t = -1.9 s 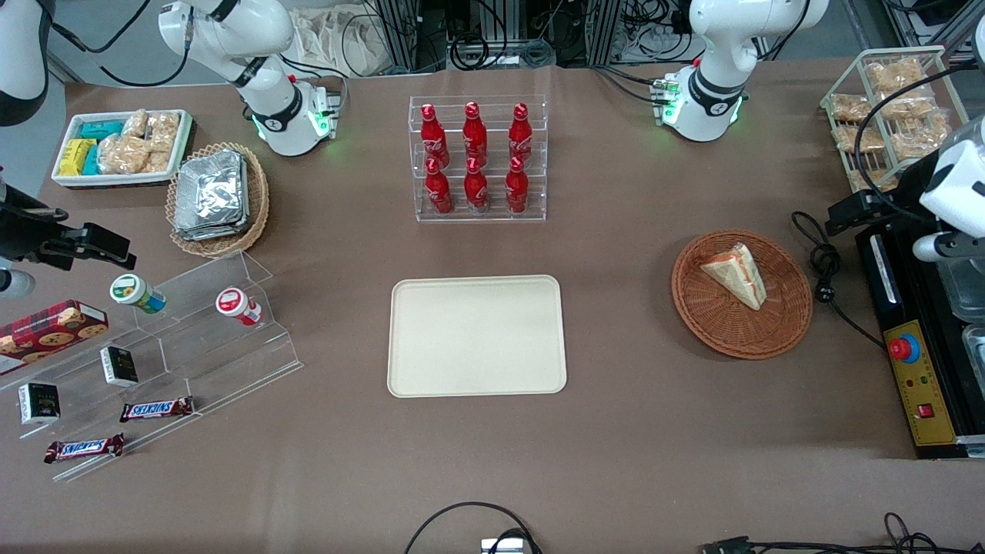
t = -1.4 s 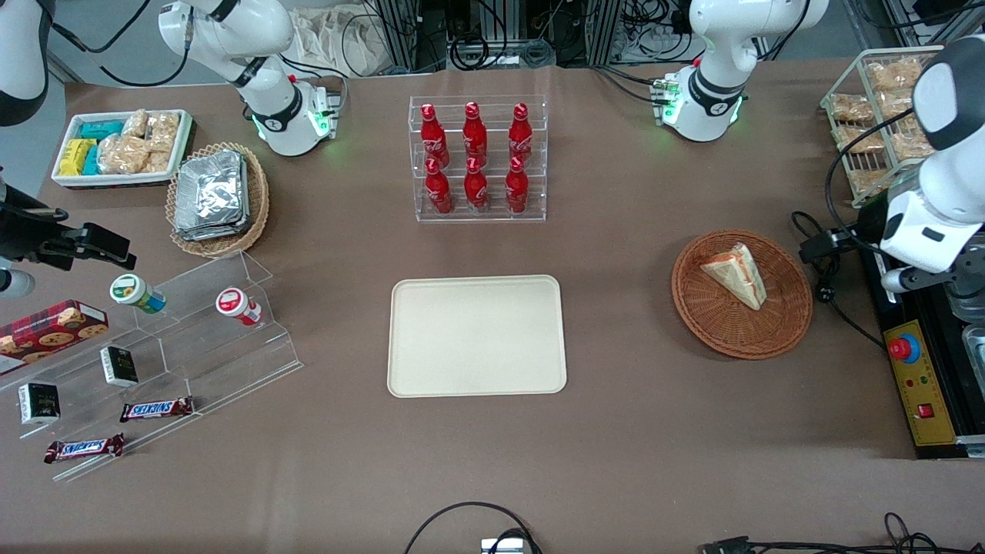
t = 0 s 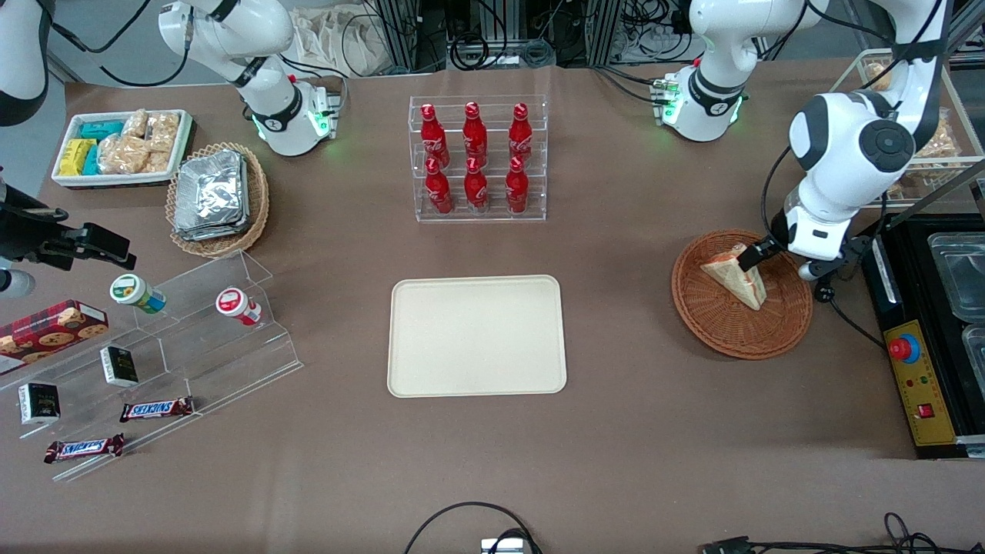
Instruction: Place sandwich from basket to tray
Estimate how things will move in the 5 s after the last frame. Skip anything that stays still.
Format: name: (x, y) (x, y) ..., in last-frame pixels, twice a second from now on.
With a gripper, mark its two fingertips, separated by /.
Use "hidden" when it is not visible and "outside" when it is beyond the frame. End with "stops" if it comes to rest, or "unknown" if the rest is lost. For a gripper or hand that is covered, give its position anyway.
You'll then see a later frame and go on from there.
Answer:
triangular sandwich: (737, 274) (737, 275) (737, 275) (734, 278) (731, 280) (731, 279) (729, 279) (706, 285) (672, 297) (635, 315) (593, 329)
gripper: (744, 267)/(778, 248) (735, 271)/(768, 253) (729, 278)/(760, 260) (722, 282)/(747, 268) (725, 280)/(737, 274) (721, 276)/(734, 271) (727, 270)/(745, 268) (702, 269)/(721, 269) (659, 280)/(677, 282) (622, 297)/(641, 299) (567, 307)/(585, 309)

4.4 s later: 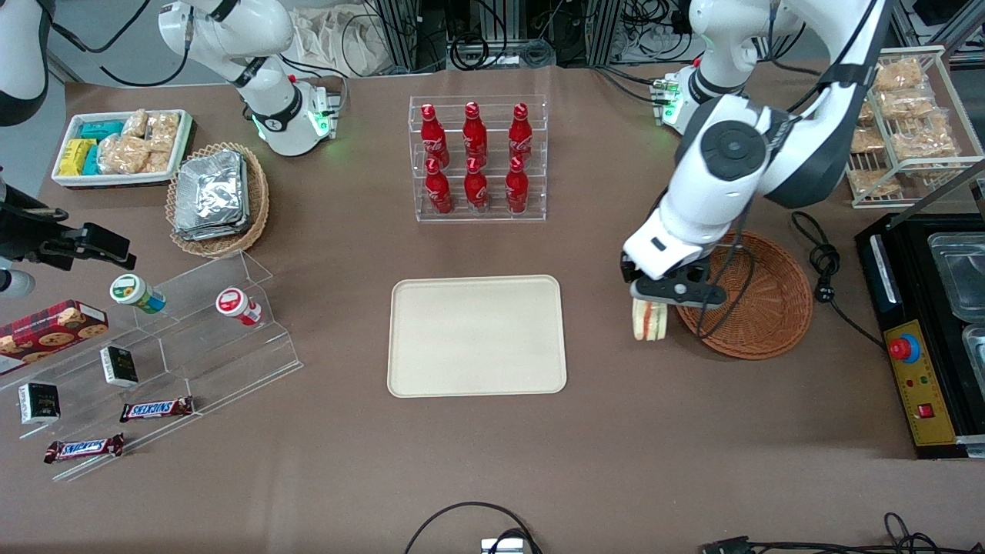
triangular sandwich: (650, 309) (601, 328) (571, 332) (540, 335) (528, 334) stops
gripper: (638, 291)/(657, 293) (585, 308)/(603, 309) (546, 316)/(564, 317) (527, 322)/(544, 323) (516, 321)/(532, 322) (517, 325)/(533, 326) (517, 325)/(535, 327) (505, 323)/(543, 326) (502, 340)/(544, 339) (527, 340)/(573, 331) (587, 349)/(636, 329)

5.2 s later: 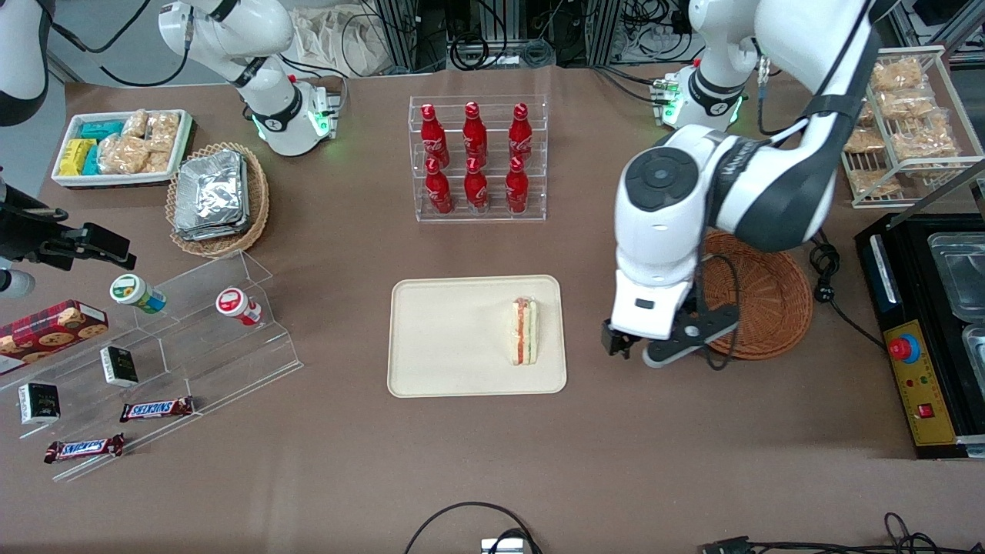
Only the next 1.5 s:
gripper: (628, 354)/(677, 328) (666, 350)/(716, 323) (720, 321)/(776, 301) (806, 272)/(867, 260)

